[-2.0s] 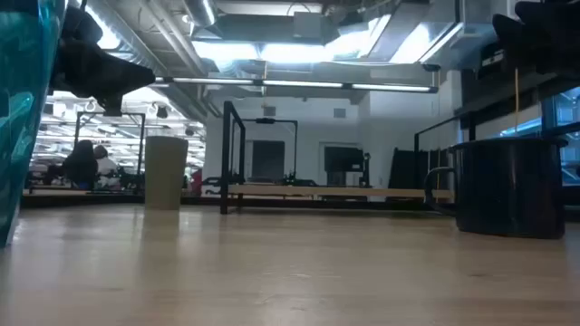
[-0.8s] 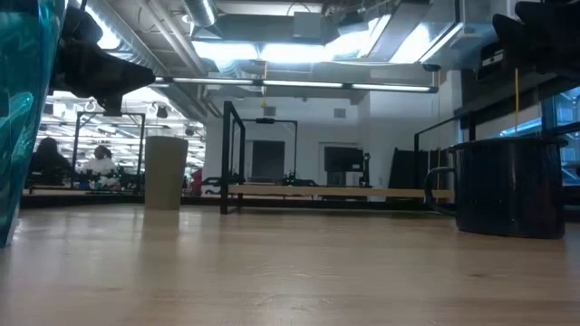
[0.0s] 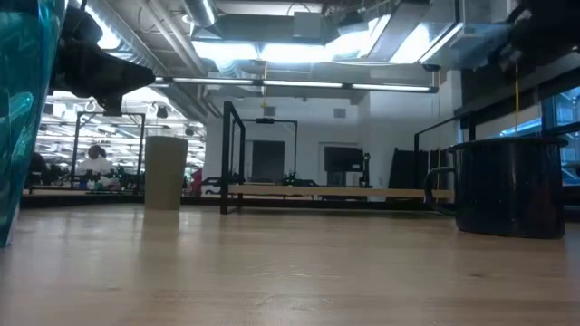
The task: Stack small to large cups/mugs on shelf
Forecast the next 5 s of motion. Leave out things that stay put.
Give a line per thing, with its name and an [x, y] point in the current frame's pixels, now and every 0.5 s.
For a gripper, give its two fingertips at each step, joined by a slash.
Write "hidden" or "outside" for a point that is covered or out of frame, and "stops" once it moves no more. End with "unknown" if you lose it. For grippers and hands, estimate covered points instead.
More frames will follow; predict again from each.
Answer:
robot's right gripper: [534, 24]/[515, 42] outside outside outside [410, 5]/[408, 16] [458, 75]/[456, 81] [477, 125]/[474, 130] [490, 151]/[488, 155] [485, 141]/[483, 147] [493, 140]/[490, 145] [490, 145]/[487, 151]

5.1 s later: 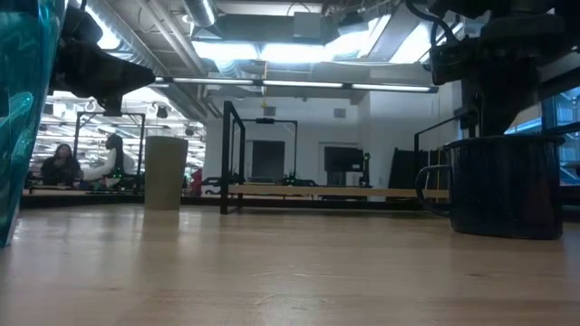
dark blue enamel mug: [500, 187] [516, 185] [531, 182] [531, 182] [531, 182] [531, 182] [544, 183] [538, 183] [512, 182] [456, 174] [431, 170]
robot's right gripper: [490, 145]/[488, 151] [490, 165]/[480, 171] [439, 133]/[431, 140] [500, 94]/[486, 118] [505, 109]/[489, 139] [524, 109]/[506, 144] [561, 112]/[535, 154] [544, 121]/[534, 138] [482, 126]/[479, 136] [426, 114]/[424, 119] [425, 126]/[423, 128]

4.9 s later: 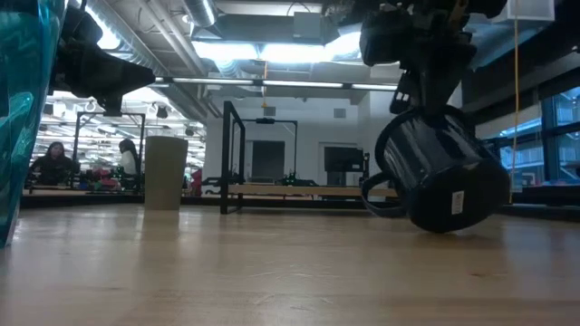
dark blue enamel mug: [439, 170] [401, 168] [418, 175] [432, 185] [433, 185] [430, 186] [420, 186] [413, 186] [417, 186] [421, 185] [425, 184]
robot's left gripper: [153, 78]/[151, 75] [153, 78]/[151, 75] [153, 78]/[151, 75] [153, 78]/[151, 75] [153, 78]/[151, 75] [153, 78]/[151, 75] [153, 78]/[151, 75] [154, 78]/[151, 75] [154, 78]/[151, 75] [148, 36]/[145, 29] [152, 40]/[149, 33]
robot's right gripper: [429, 122]/[427, 126] [404, 132]/[402, 133] [425, 138]/[423, 139] [451, 157]/[447, 159] [442, 115]/[438, 130] [383, 138]/[397, 151] [365, 145]/[385, 159] [376, 157]/[391, 166] [390, 161]/[397, 165] [390, 161]/[398, 165] [404, 161]/[410, 166]

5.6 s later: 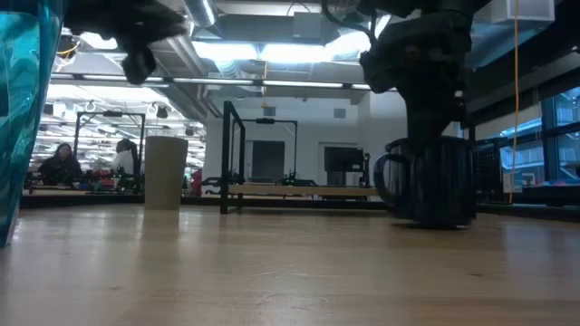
dark blue enamel mug: [430, 182] [437, 178] [429, 167] [412, 131] [394, 127] [393, 140] [396, 157] [395, 162] stops
robot's left gripper: [186, 31]/[185, 24] [223, 72]/[222, 66] [248, 79]/[248, 72] [253, 108]/[253, 102] [251, 111]/[251, 105] [263, 98]/[263, 91] [262, 98]/[263, 92] [265, 99]/[265, 93] [301, 78]/[302, 72] [358, 126]/[359, 126] [381, 154]/[381, 154]
robot's right gripper: [415, 154]/[417, 156] [431, 150]/[431, 151] [431, 135]/[430, 136] [420, 112]/[419, 112] [396, 115]/[396, 114] [395, 129]/[394, 128] [403, 145]/[402, 145] [402, 145]/[399, 143] [395, 89]/[397, 91] [411, 47]/[412, 48] [428, 35]/[428, 35]

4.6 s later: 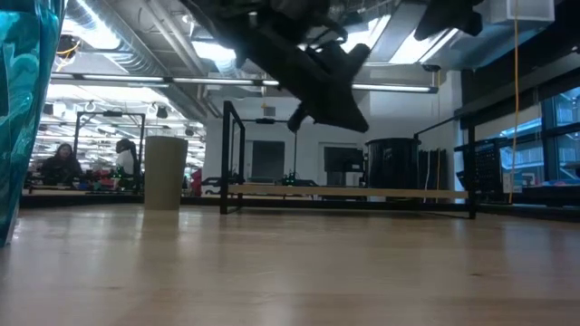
dark blue enamel mug: [392, 164] [392, 164] [392, 164] [393, 164] [393, 164] [394, 164] [402, 164] stops
robot's left gripper: [365, 129]/[365, 129] [382, 158]/[382, 158] [376, 156]/[376, 156] [388, 143]/[388, 143] [372, 159]/[372, 159] [388, 169]/[388, 169] [414, 161]/[414, 161] [404, 167]/[404, 167] [398, 166]/[398, 166] [419, 102]/[419, 102] [306, 70]/[313, 69]
robot's right gripper: [414, 41]/[415, 41] [429, 33]/[429, 33] [441, 29]/[441, 29] [441, 28]/[441, 29] [441, 29]/[441, 29] [439, 29]/[440, 30] [440, 32]/[440, 32] [445, 37]/[445, 37] [446, 37]/[446, 38] [434, 27]/[434, 28] [420, 15]/[426, 33]

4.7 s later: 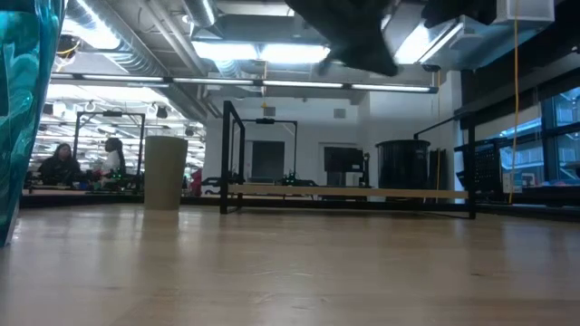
tall beige cup: [165, 172] [165, 172] [165, 172] [165, 172] [165, 172] [165, 172] [167, 172] [170, 163] [185, 113] [230, 52] [267, 40]
robot's left gripper: [394, 72]/[396, 71] [243, 63]/[250, 65] [168, 61]/[176, 58] [161, 112]/[168, 110] [159, 130]/[165, 129] [162, 145]/[167, 144] [163, 150]/[168, 150] [167, 149]/[167, 149] [177, 91]/[177, 91] [205, 29]/[205, 29] [268, 55]/[268, 55]
robot's right gripper: [423, 19]/[425, 27] [418, 17]/[425, 36] [412, 25]/[420, 44] [404, 36]/[417, 54] [400, 48]/[413, 63] [400, 49]/[413, 64] [401, 49]/[414, 64] [406, 52]/[418, 66] [413, 59]/[425, 71] [413, 62]/[426, 73] [423, 41]/[436, 52]

